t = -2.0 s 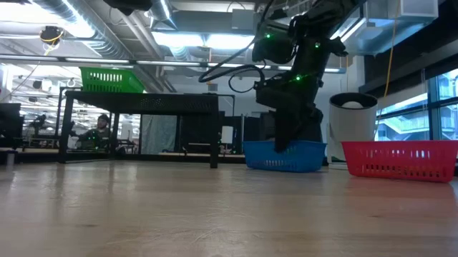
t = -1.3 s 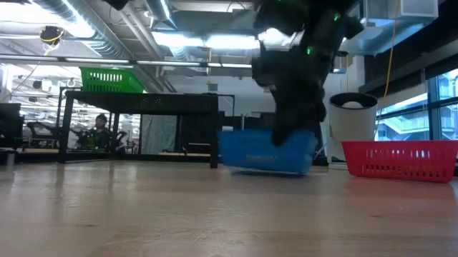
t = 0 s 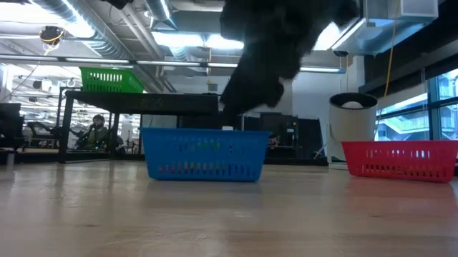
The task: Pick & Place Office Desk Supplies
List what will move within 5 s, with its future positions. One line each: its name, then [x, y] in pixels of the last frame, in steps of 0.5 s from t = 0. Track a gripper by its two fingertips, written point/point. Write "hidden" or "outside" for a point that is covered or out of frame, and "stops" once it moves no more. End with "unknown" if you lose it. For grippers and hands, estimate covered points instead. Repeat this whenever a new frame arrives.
blue plastic basket: [205, 154] [205, 154] [204, 154] [196, 141] [183, 109] [177, 78] [175, 47] [172, 71] stops
robot's left gripper: outside [150, 63]/[123, 64] [164, 127]/[137, 142] [154, 152]/[143, 158] [144, 138]/[143, 138] [171, 53]/[171, 53] [169, 43]/[169, 43] [170, 65]/[170, 65] [172, 67]/[172, 67] stops
robot's right gripper: [222, 107]/[224, 120] [257, 12]/[252, 42] [290, 39]/[281, 63] [279, 40]/[275, 62] [276, 39]/[276, 63] [274, 25]/[275, 47] stops

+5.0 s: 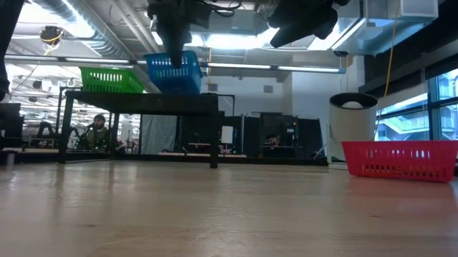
blue plastic basket: [174, 72] [167, 76] [161, 79] [155, 79] [151, 79] stops
robot's left gripper: [175, 66]/[175, 66] [167, 80]/[167, 80] [161, 77]/[161, 77] [154, 82]/[154, 82] [151, 79]/[151, 79] [151, 80]/[150, 79] [160, 60]/[159, 60] [169, 33]/[169, 27] outside outside outside
robot's right gripper: [274, 26]/[274, 45] [273, 26]/[274, 45] [271, 24]/[272, 43] [271, 24]/[272, 43] [271, 24]/[272, 43] [271, 24]/[272, 43] [271, 24]/[272, 43] [275, 13]/[273, 39] outside/[299, 8] outside/[299, 8] outside/[276, 4]

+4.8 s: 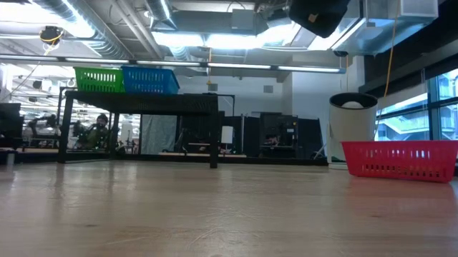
red plastic basket: [401, 161] [401, 161] [401, 161] [401, 161] [401, 161] [401, 161] [399, 161] [344, 148] [245, 131] [221, 154] [221, 154]
robot's left gripper: outside outside [151, 35]/[143, 30] [160, 14]/[155, 10] [158, 17]/[148, 9] [156, 16]/[144, 5] [152, 13]/[139, 1] [136, 4]/outside outside outside outside
robot's right gripper: outside/[298, 8] outside outside outside/[233, 20] [363, 117]/[366, 117] [378, 150]/[384, 145] [372, 161]/[375, 160] [325, 147]/[325, 147] [233, 122]/[233, 122] [204, 148]/[203, 148] [234, 113]/[233, 119]

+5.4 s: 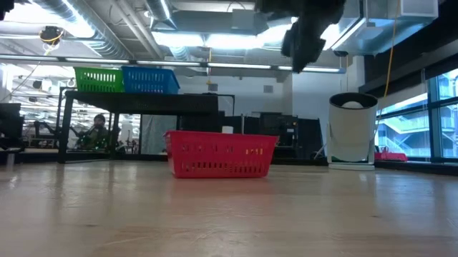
red plastic basket: [221, 154] [221, 154] [221, 154] [221, 154] [221, 154] [220, 154] [206, 151] [230, 104] [243, 46] [205, 75] [202, 77]
robot's left gripper: outside outside outside [166, 41]/[160, 35] [168, 110]/[150, 121] [182, 138]/[163, 153] [172, 147]/[171, 148] [212, 92]/[212, 92] [247, 30]/[247, 30] [213, 64]/[213, 64] [204, 75]/[203, 75]
robot's right gripper: [300, 57]/[293, 75] [372, 26]/[344, 49] [370, 48]/[353, 66] [375, 67]/[358, 83] [376, 71]/[359, 87] stops

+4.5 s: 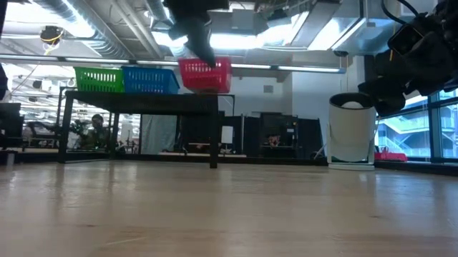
red plastic basket: [205, 75] [202, 77] [199, 80] [195, 82] stops
robot's left gripper: [213, 64]/[213, 64] [204, 75]/[203, 75] [203, 74]/[202, 76] [212, 43]/[211, 48] [221, 14]/[220, 18] [172, 5]/[172, 2] outside outside [136, 19]/[128, 7] [126, 17]/[116, 4] [128, 38]/[120, 26]

